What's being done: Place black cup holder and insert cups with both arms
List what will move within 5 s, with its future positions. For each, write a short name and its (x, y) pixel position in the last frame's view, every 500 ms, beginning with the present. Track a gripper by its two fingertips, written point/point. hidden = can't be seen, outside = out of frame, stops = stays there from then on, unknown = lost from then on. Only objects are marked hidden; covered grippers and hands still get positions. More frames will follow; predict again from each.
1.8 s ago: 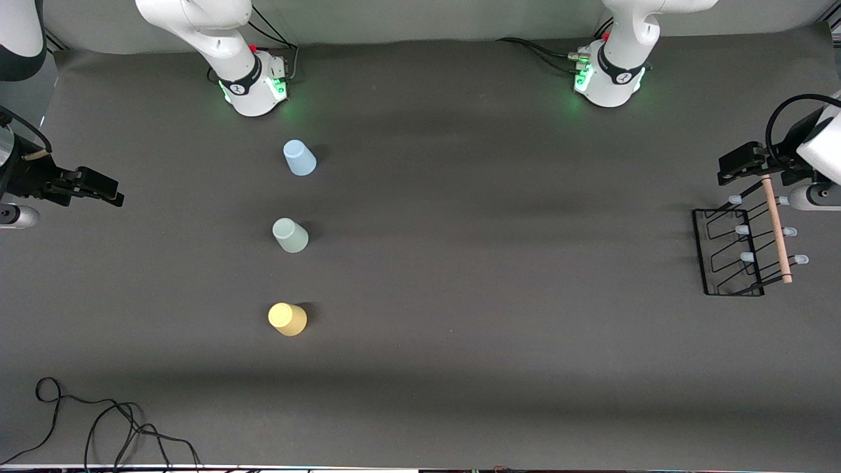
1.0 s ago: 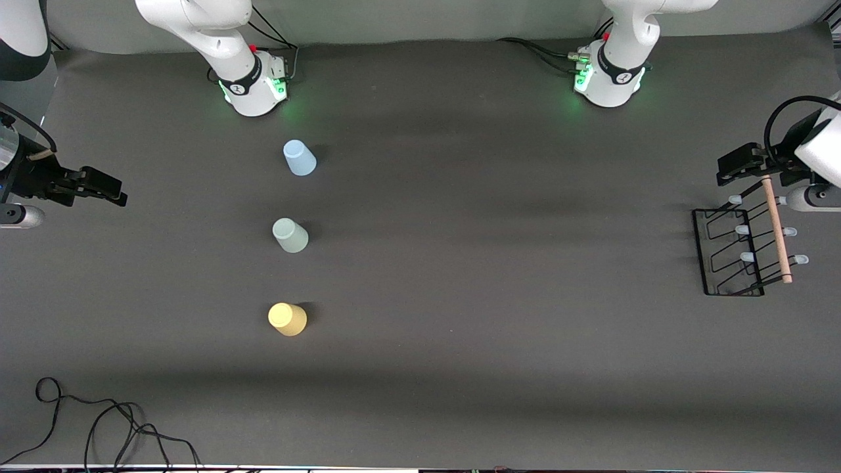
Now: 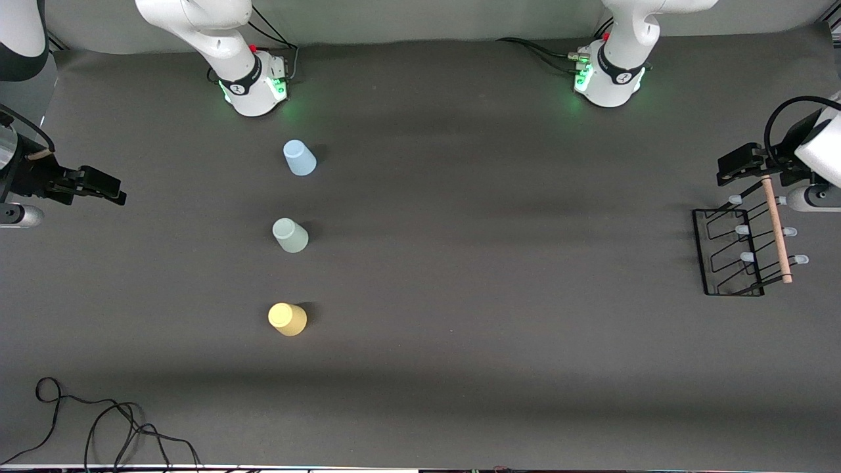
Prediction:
black wire cup holder with wooden handle: (749, 242) (749, 242) (749, 242) (749, 242) (749, 242) (750, 242) (763, 239) (805, 226) (708, 232) (545, 226) (397, 215)
robot's left gripper: (723, 180)/(783, 180) (794, 175)/outside outside (788, 211)/(838, 212) (760, 219)/(805, 221) (768, 221)/(789, 222) (781, 218)/(789, 219) outside (743, 212)/(752, 213) (541, 202)/(549, 202) (395, 178)/(402, 177)

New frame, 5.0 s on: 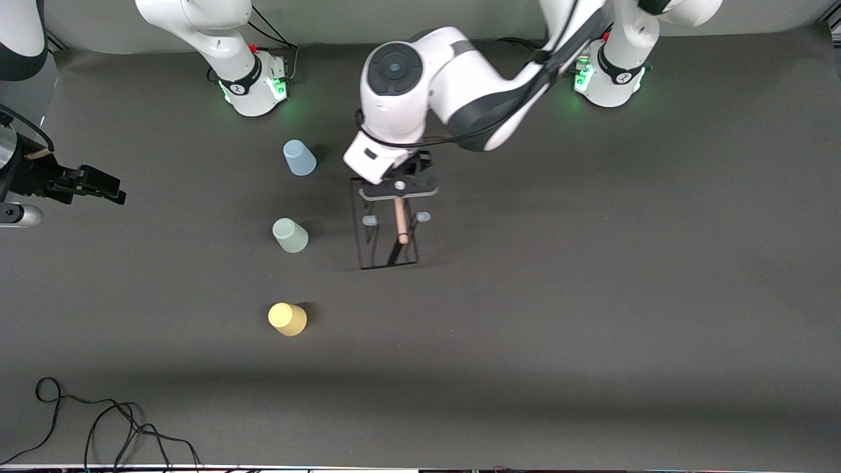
black wire cup holder with wooden handle: (390, 214) (398, 220) (390, 229) stops
robot's left gripper: (392, 178)/(399, 177) (381, 187)/(388, 187) (377, 202)/(384, 202) (374, 208)/(386, 207) (391, 207)/(436, 201) (550, 188)/(606, 190) (657, 194)/(713, 194) (696, 180)/(751, 176) (706, 179)/(762, 176) (710, 180)/(768, 177) (713, 181)/(771, 177)
robot's right gripper: (74, 199)/(122, 199) (74, 199)/(122, 199) (74, 199)/(122, 199) (74, 199)/(122, 199) (81, 198)/(129, 200) (161, 204)/(205, 209) (234, 223)/(271, 228) (257, 228)/(290, 233) (275, 233)/(305, 236) (278, 237)/(301, 239) (277, 204)/(303, 211)

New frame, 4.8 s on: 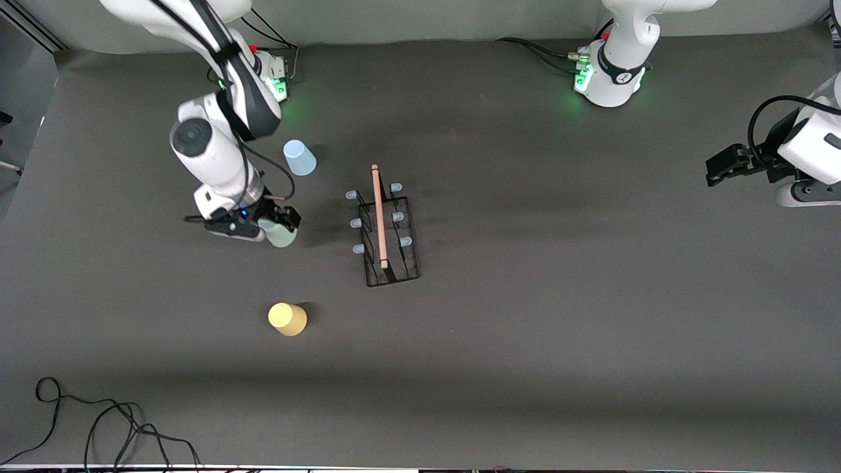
pale green cup: (277, 230) (303, 222) (328, 214) (354, 205) stops
yellow cup: (288, 319) (288, 319) (288, 319) (288, 319) (288, 319) (288, 319) (288, 319) (288, 319) (289, 319) (293, 283) (316, 270)
robot's right gripper: (267, 224)/(292, 229) (321, 181)/(347, 189) (341, 185)/(366, 193) (339, 189)/(371, 200) (307, 201)/(343, 210) (252, 256)/(289, 262) (250, 301)/(285, 305) (263, 319)/(297, 323) (272, 323)/(296, 326) (269, 290)/(294, 294) (327, 251)/(352, 259)

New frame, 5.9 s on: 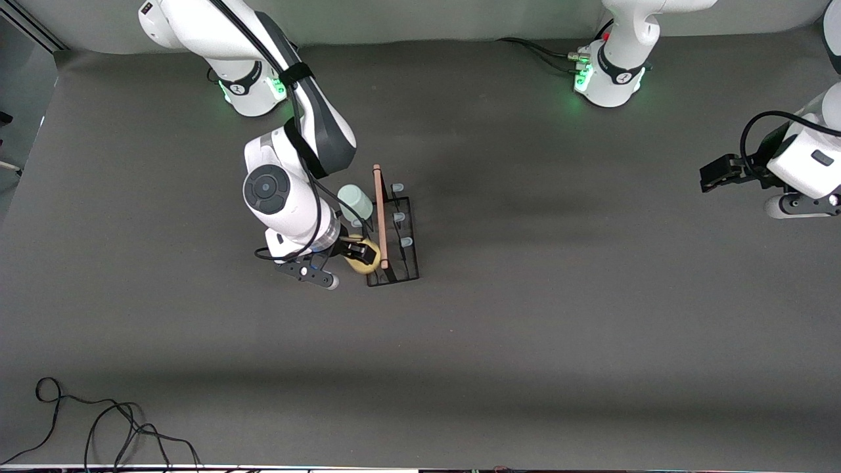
robot's right gripper: (335, 251)/(366, 260) (284, 245)/(322, 257) (147, 208)/(192, 213) (93, 191)/(141, 194) (97, 192)/(145, 195) (99, 193)/(147, 197) (95, 195)/(142, 199) stops

